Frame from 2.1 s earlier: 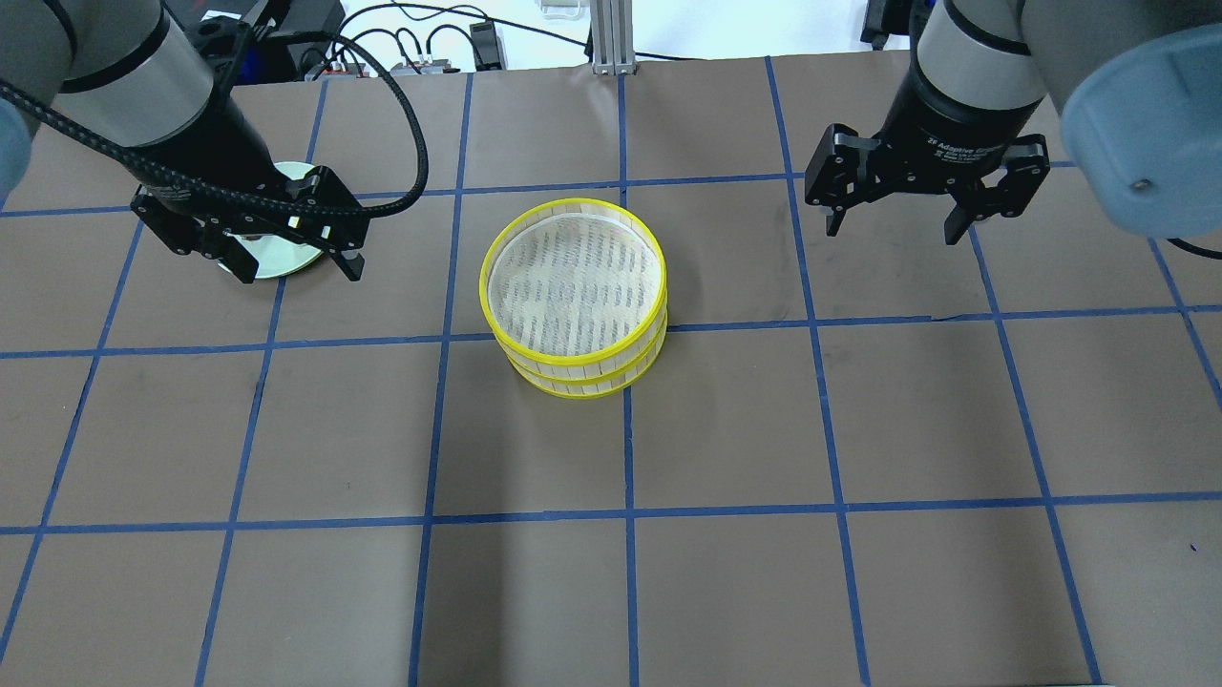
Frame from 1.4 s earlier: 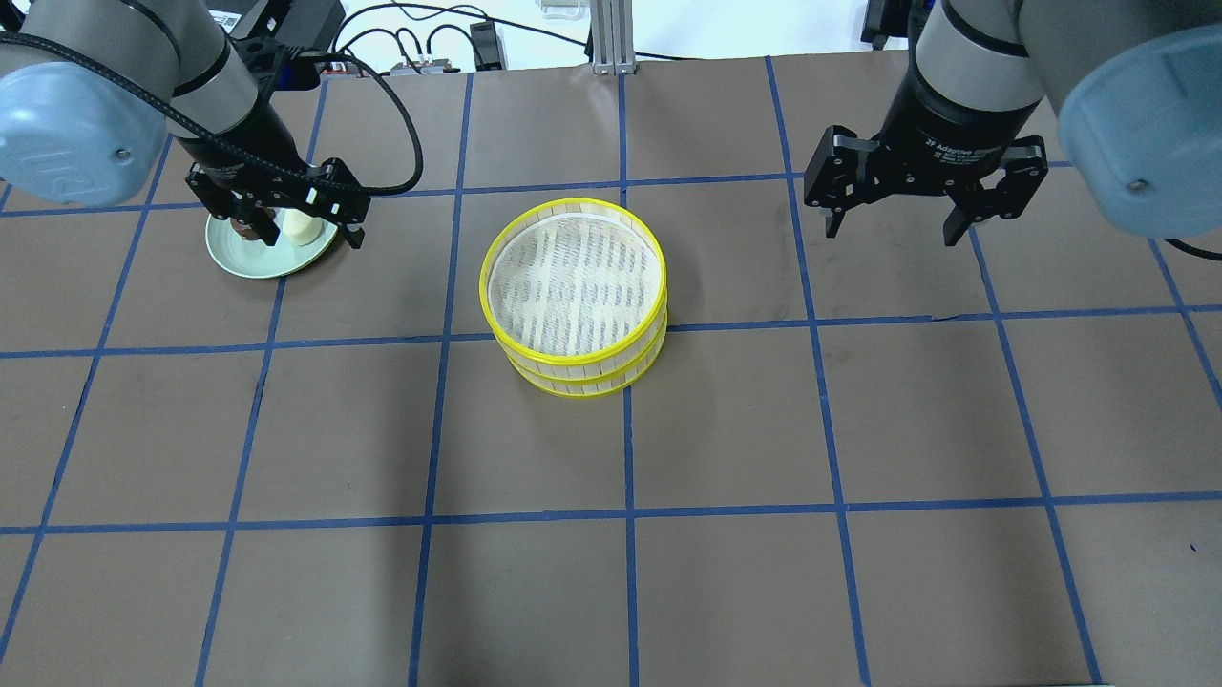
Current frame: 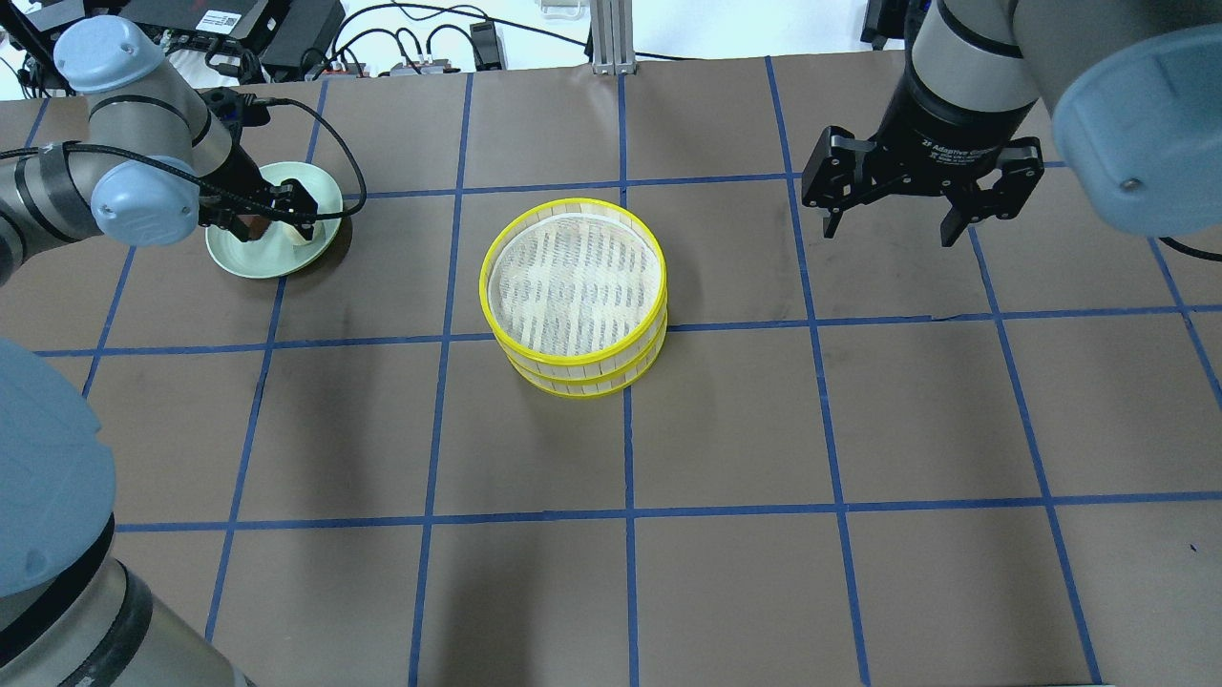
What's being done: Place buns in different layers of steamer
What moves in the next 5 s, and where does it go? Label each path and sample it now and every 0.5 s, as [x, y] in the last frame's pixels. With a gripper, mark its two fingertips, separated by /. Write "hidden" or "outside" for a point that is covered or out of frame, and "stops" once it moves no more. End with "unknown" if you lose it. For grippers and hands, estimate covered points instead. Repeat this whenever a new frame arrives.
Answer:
white bun: [300, 227] [300, 227] [300, 227] [300, 227] [300, 227] [299, 227] [286, 223] [285, 213] [311, 204] [325, 206] [356, 201]
robot's left gripper: [250, 237]/[310, 235] [262, 230]/[312, 229] [269, 230]/[319, 227] [270, 224]/[319, 221] [278, 227]/[323, 225] [292, 227]/[314, 226] [289, 220]/[298, 220] [293, 209]/[301, 208] [318, 197]/[325, 197] [332, 202]/[339, 202] [367, 197]/[374, 197]
robot's right gripper: [831, 228]/[938, 237] [832, 228]/[939, 236] [831, 228]/[938, 236] [832, 228]/[938, 237] [832, 228]/[939, 236] [832, 228]/[939, 237] [810, 231]/[914, 242] [669, 261]/[755, 271] [631, 291]/[704, 299] [633, 303]/[695, 309] [660, 306]/[670, 307]

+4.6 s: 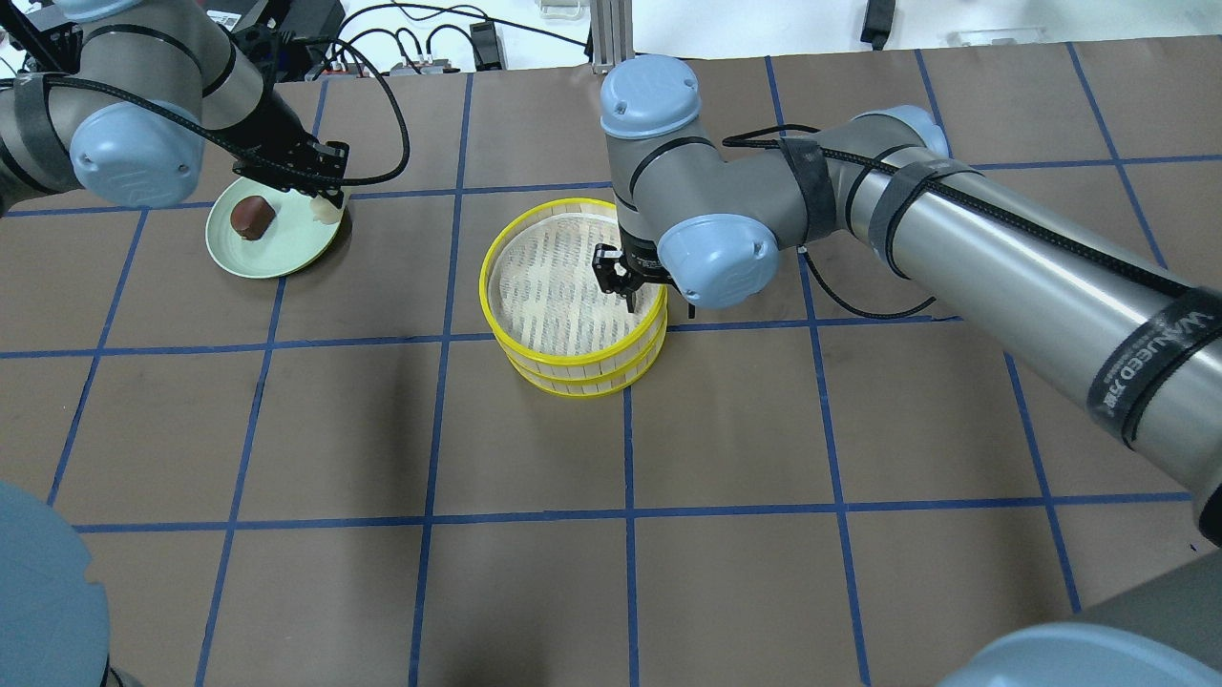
white bun: [327, 206] [361, 200] [394, 196] [454, 221] [539, 269] [556, 301] [565, 313] [564, 317] [558, 319] [547, 319] [540, 319]
yellow-rimmed steamer layer: [575, 288] [575, 286] [597, 269] [665, 247] [753, 231] [770, 235] [778, 235] [787, 233] stops
robot's left gripper: [334, 203]/[341, 202] [373, 196]/[380, 196] [393, 191]/[400, 191] [464, 205]/[472, 204] [541, 269]/[549, 268] [562, 296]/[570, 295] [569, 315]/[576, 314] [546, 313]/[596, 306] [533, 301]/[600, 292] [489, 260]/[560, 253] [373, 206]/[443, 209]
robot's right gripper: [635, 303]/[692, 309] [662, 306]/[669, 306] [682, 280]/[690, 281] [771, 253]/[780, 254] [857, 243]/[866, 245] [872, 245]/[882, 246] [879, 244]/[888, 245] [893, 244]/[902, 245] stops

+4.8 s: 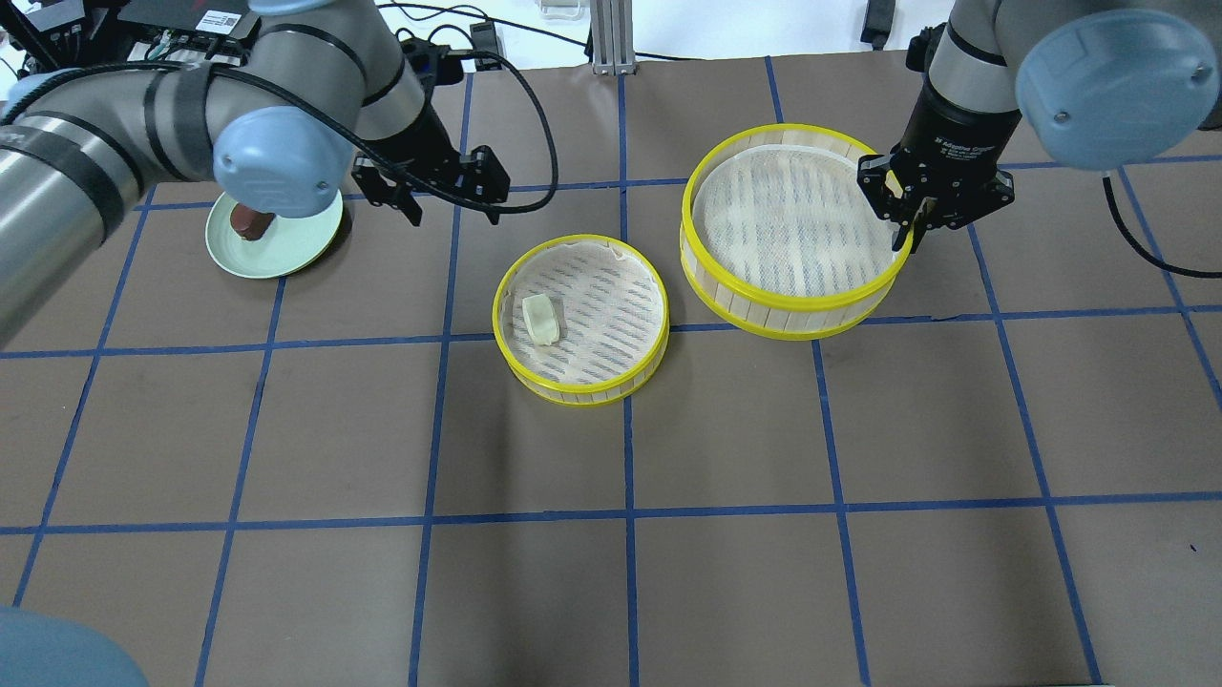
brown bun: [250, 218] [250, 218] [250, 218] [250, 218] [250, 218] [250, 218] [250, 218] [250, 217] [243, 213] [252, 204] [318, 211]
yellow-rimmed steamer layer: [796, 231] [763, 229] [669, 241] [578, 275] [569, 290] stops
robot's left gripper: [423, 221]/[494, 219] [312, 196]/[380, 207] [245, 196]/[304, 217] [217, 192]/[267, 221] [221, 178]/[269, 210] [217, 191]/[267, 218] [229, 207]/[279, 229] [235, 213]/[282, 232] [247, 214]/[261, 220] [254, 202]/[265, 207] [323, 207]/[330, 210]
robot's right gripper: [898, 244]/[908, 245] [874, 245]/[883, 246] [762, 255]/[770, 257] [671, 290]/[678, 291] [659, 303]/[666, 304] [659, 308]/[666, 309] [660, 311]/[667, 312] [661, 312]/[668, 313] [663, 312]/[670, 313] [656, 304]/[679, 308] [658, 300]/[671, 303]

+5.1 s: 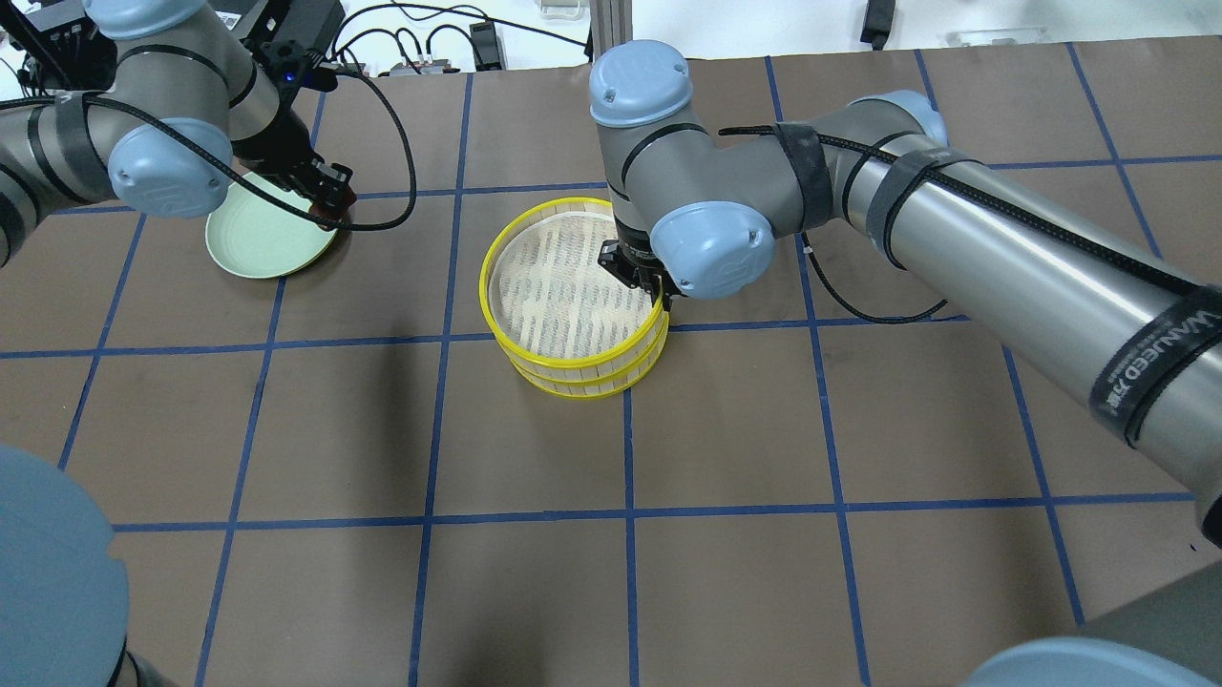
brown bun: [327, 212] [378, 218] [386, 220] [394, 222] [419, 226] [486, 239] [538, 264] [551, 276] [554, 274] [557, 271] [542, 276]
robot's left gripper: [331, 208]/[339, 210] [385, 212]/[393, 214] [398, 213]/[407, 215] [399, 215]/[408, 217] [414, 217]/[423, 219] [489, 229]/[498, 230] [545, 267]/[554, 268] [555, 263]/[565, 264] [564, 261]/[573, 262] [560, 268]/[582, 268] [535, 262]/[604, 261]
robot's right gripper: [661, 301]/[668, 302] [661, 300]/[668, 301] [655, 296]/[680, 301] [657, 256]/[729, 272] [748, 214]/[835, 233] [847, 215]/[955, 232] [859, 210]/[968, 227] stops

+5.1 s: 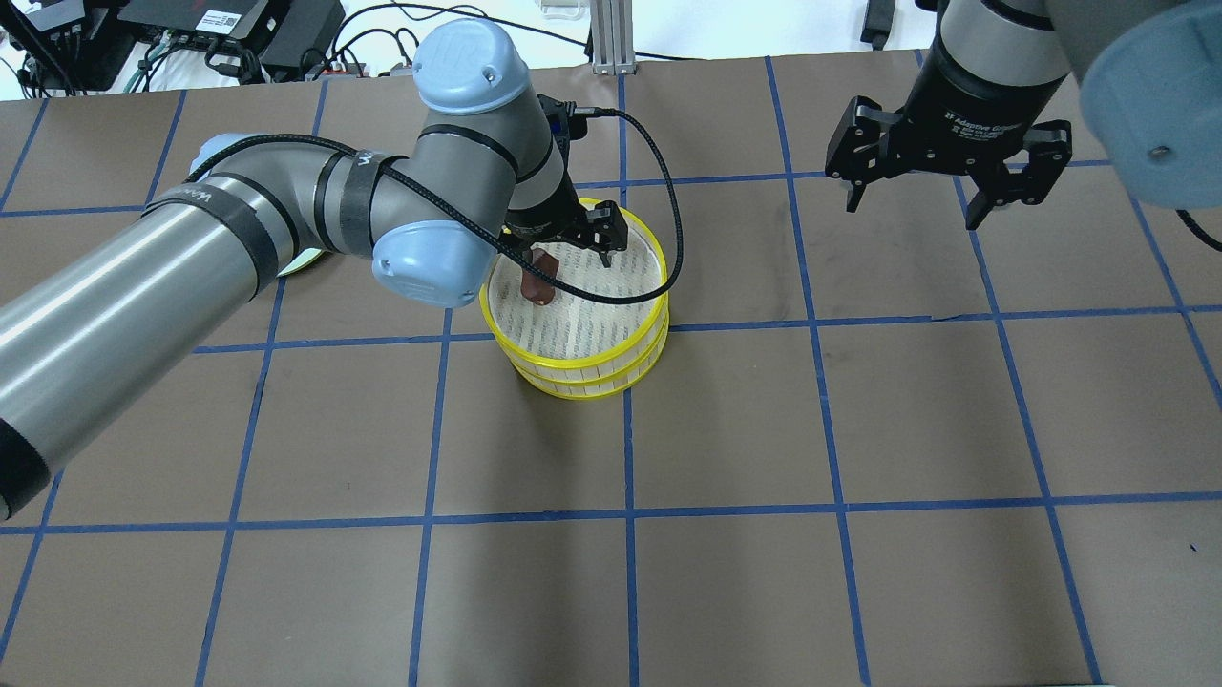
robot's left gripper: [534, 262]/[605, 260] [528, 256]/[603, 253] [473, 246]/[558, 240] [316, 223]/[408, 223] [249, 226]/[344, 224] [250, 227]/[345, 226] stops
robot's right gripper: [855, 203]/[963, 220] [838, 193]/[942, 213] [826, 182]/[926, 203] [804, 183]/[902, 203] [811, 183]/[913, 202] [813, 181]/[915, 201] [813, 182]/[915, 202] stops

